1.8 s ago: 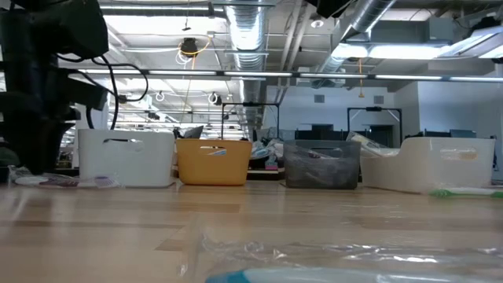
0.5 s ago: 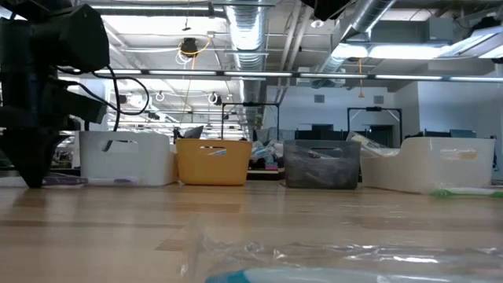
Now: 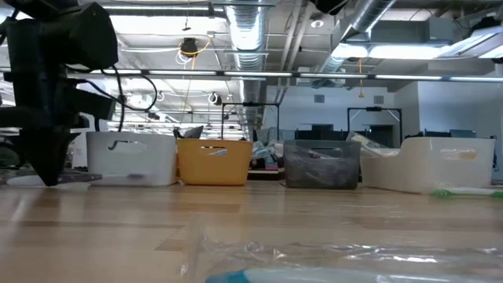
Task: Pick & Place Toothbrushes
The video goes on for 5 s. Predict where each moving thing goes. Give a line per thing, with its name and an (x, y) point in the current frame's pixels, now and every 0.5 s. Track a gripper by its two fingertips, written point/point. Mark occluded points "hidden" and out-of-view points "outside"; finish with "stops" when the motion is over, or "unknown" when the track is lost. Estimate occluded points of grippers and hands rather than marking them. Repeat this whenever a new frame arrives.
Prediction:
purple wrapped toothbrush: (74, 179) (69, 169) (75, 102) (99, 10) (115, 4) (122, 3) (123, 4) (226, 31) (314, 52) (314, 87) (313, 113)
robot's left gripper: (58, 183)/(57, 183) (46, 180)/(45, 180) (49, 119)/(47, 119) outside outside outside outside outside outside (180, 17)/(177, 16) (183, 11)/(180, 9)
robot's right gripper: outside/(325, 9) outside/(341, 4) outside outside outside outside outside outside (312, 29)/(312, 29) (308, 83)/(308, 84) (305, 110)/(306, 110)

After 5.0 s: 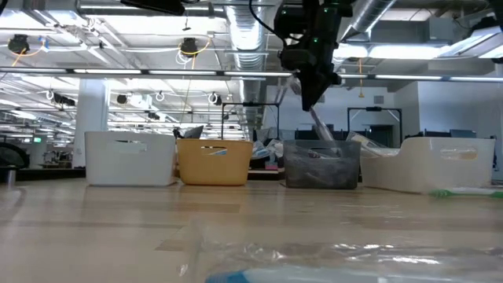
purple wrapped toothbrush: (313, 113) (312, 114) (316, 137) (321, 157) stops
robot's left gripper: (183, 11)/(180, 9) (184, 9)/(181, 6) (184, 8)/(182, 5) (185, 7)/(183, 4) (186, 4)/(184, 1) outside (192, 2)/outside stops
robot's right gripper: (306, 110)/(307, 110) (302, 108)/(302, 108) (305, 108)/(308, 110) (312, 112)/(315, 113) (365, 49)/(364, 53) (439, 74)/(434, 76) (456, 138)/(449, 138) (459, 182)/(451, 180) (451, 182)/(444, 179) (452, 183)/(434, 176) (447, 185)/(425, 176)

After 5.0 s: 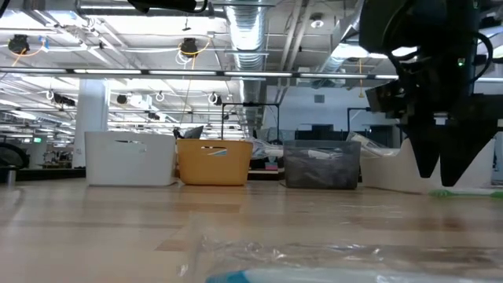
green wrapped toothbrush: (483, 193) (483, 193) (486, 191) (448, 159) (410, 127) (352, 91) (288, 54) (251, 31) (254, 31) (254, 33) (251, 35)
robot's left gripper: (194, 5)/outside (194, 5)/outside (194, 5)/outside (194, 6)/outside (197, 3)/outside (204, 11)/(203, 2) outside outside outside outside outside
robot's right gripper: (446, 185)/(426, 177) (453, 201)/(433, 191) (451, 200)/(445, 198) (455, 195)/(454, 195) (378, 123)/(377, 123) outside outside outside outside outside outside

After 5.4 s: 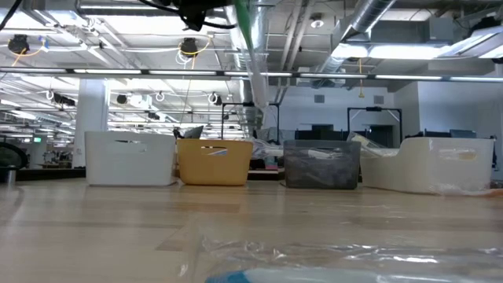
green wrapped toothbrush: (248, 38) (194, 41) (154, 52) (152, 99) (145, 115) (138, 131) (134, 140) (132, 148) stops
robot's left gripper: outside outside (158, 53)/(159, 52) (163, 99)/(164, 98) (158, 122)/(159, 121) (147, 134)/(150, 133) (145, 134)/(152, 131) (156, 74)/(160, 66) (167, 11)/outside (148, 10)/outside (136, 46)/(126, 25)
robot's right gripper: outside outside outside outside/(255, 12) (279, 19)/(262, 35) (276, 13)/(259, 30) (276, 13)/(260, 31) (353, 25)/(314, 62) outside outside outside

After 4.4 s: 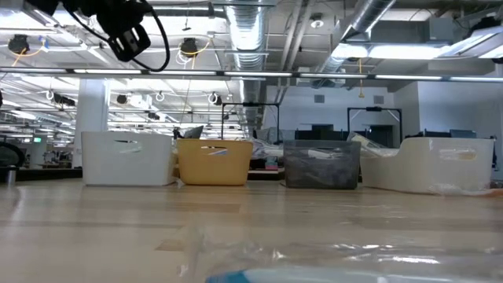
blue wrapped toothbrush: (377, 274) (377, 274) (377, 274) (377, 274) (377, 274) (390, 266) (406, 251) (378, 206) (322, 109) (266, 11) (270, 8)
robot's left gripper: (150, 9)/outside (138, 40)/(128, 19) (136, 48)/(125, 28) (115, 35)/(100, 12) (79, 17)/outside (80, 17)/outside (108, 29)/(89, 5) (101, 29)/(78, 7) outside outside outside
robot's right gripper: outside outside (498, 19)/(427, 70) outside outside outside outside (388, 167)/(388, 167) outside outside outside

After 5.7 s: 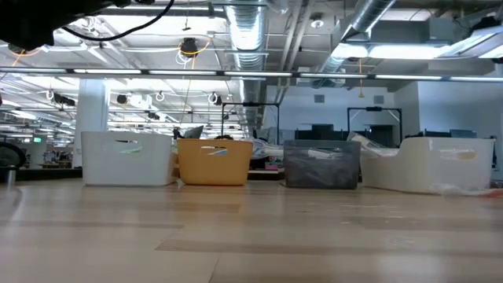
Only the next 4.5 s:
blue wrapped toothbrush: (275, 3) (262, 4) (262, 4) (247, 9) (232, 14) (224, 33) (222, 62) (221, 91) (219, 121) (216, 138)
robot's left gripper: outside outside outside outside outside outside outside (234, 44)/(235, 43) (234, 99)/(235, 98) (232, 124)/(232, 124)
robot's right gripper: outside outside outside outside outside (246, 3)/(250, 1) outside outside outside outside

